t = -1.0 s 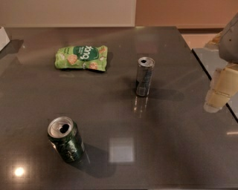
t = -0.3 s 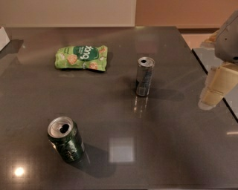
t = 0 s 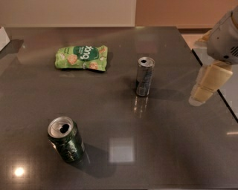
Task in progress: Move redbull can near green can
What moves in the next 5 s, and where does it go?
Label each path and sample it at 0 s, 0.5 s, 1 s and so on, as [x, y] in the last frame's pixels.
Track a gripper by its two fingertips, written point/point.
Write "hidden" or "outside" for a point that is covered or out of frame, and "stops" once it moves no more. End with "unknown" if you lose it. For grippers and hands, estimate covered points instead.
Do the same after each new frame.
slim redbull can: [144, 76] [144, 76] [144, 76] [144, 76] [144, 76] [144, 75] [145, 71] [141, 72] [132, 76] [121, 91] [113, 103]
robot gripper: [194, 102]/[196, 43] [174, 92]/[180, 41] [158, 84]/[169, 41] [149, 85]/[162, 45] [146, 85]/[157, 51] [145, 81]/[153, 56] [145, 72]/[150, 60] [142, 72]/[146, 60] [134, 76]/[138, 63] [124, 91]/[127, 75] [115, 104]/[119, 85]

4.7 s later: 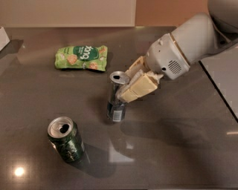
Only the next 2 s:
slim redbull can: [118, 96] [111, 106] [106, 113] [102, 116] [100, 116]
robot gripper: [120, 97]/[123, 80] [112, 108]/[116, 88] [107, 115]/[111, 94] [104, 119]/[106, 97] [102, 119]/[103, 97]

